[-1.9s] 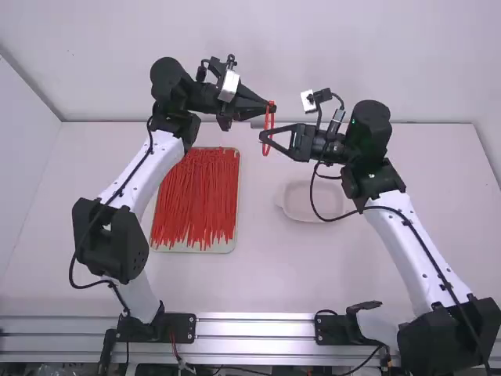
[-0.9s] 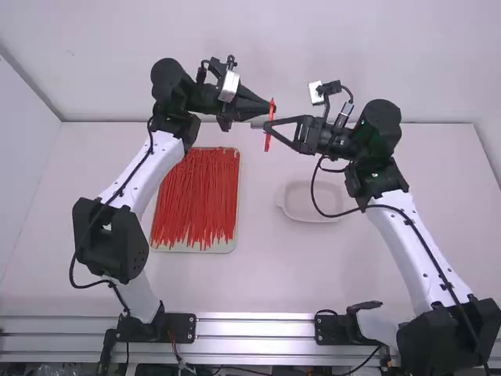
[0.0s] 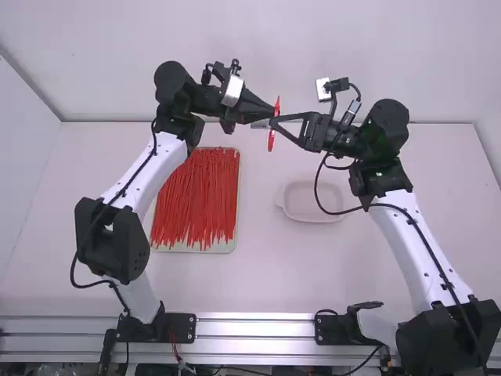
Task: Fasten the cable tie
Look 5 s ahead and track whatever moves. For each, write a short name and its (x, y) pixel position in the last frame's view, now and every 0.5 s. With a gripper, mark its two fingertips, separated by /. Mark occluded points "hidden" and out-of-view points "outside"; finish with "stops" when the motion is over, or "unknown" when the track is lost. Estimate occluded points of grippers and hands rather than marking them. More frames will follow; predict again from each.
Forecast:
red cable tie: (274, 125) (280, 124) (282, 124) (279, 131) (283, 135) (284, 136) (285, 136) (289, 136) stops
robot's left gripper: (279, 113)/(279, 113) (285, 115)/(285, 115) (286, 114)/(286, 114) (286, 122)/(286, 122) (291, 126)/(291, 126) (291, 126)/(291, 126) (291, 127)/(291, 127) (294, 133)/(294, 133) (293, 151)/(293, 151) (290, 162)/(290, 162) (289, 164)/(289, 164)
robot's right gripper: (272, 121)/(272, 121) (278, 119)/(278, 119) (281, 119)/(282, 118) (295, 110)/(299, 110) (286, 113)/(288, 112) (288, 111)/(288, 111) (288, 111)/(288, 111) (290, 106)/(290, 106) (295, 102)/(295, 102) (299, 101)/(299, 101) (297, 105)/(298, 104)

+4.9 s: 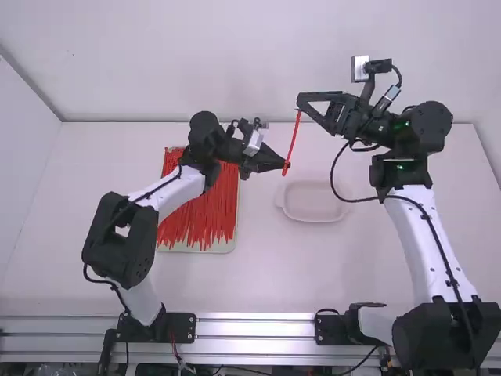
red cable tie: (294, 138) (284, 123) (283, 117) (287, 119) (283, 115) (294, 123) (307, 133) (311, 146) (319, 165) (311, 179) (309, 191)
robot's left gripper: (290, 165)/(290, 165) (278, 153)/(278, 153) (279, 149)/(279, 149) (283, 152)/(283, 152) (284, 147)/(282, 156) (279, 130)/(276, 155) (261, 150)/(268, 162) (239, 160)/(249, 168) (238, 165)/(247, 176) stops
robot's right gripper: (299, 101)/(299, 98) (287, 129)/(293, 130) (269, 138)/(279, 133) (272, 134)/(277, 132) (272, 134)/(272, 134) (287, 137)/(287, 137) (301, 152)/(301, 152) (307, 160)/(307, 160) (311, 177)/(311, 177) (307, 187)/(307, 187) (294, 190)/(320, 193)

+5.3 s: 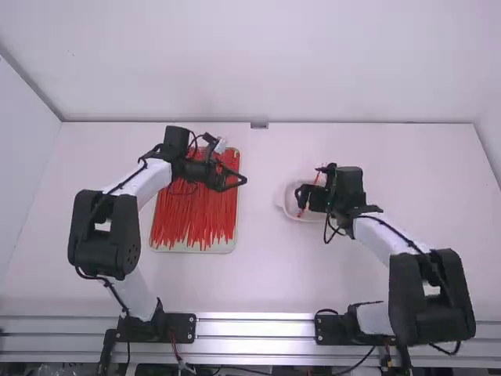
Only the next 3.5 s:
robot's left gripper: (235, 173)/(246, 180) (226, 171)/(241, 182) (208, 166)/(224, 174) (194, 168)/(208, 172) (176, 197)/(180, 197) (169, 223)/(169, 223) (168, 225)/(168, 225) (164, 217)/(164, 217)
robot's right gripper: (296, 191)/(323, 195) (296, 191)/(324, 193) (328, 195)/(353, 198) (341, 226)/(356, 227) (349, 229)/(352, 229) (356, 219)/(356, 219) (360, 214)/(360, 214) (360, 214)/(360, 214)

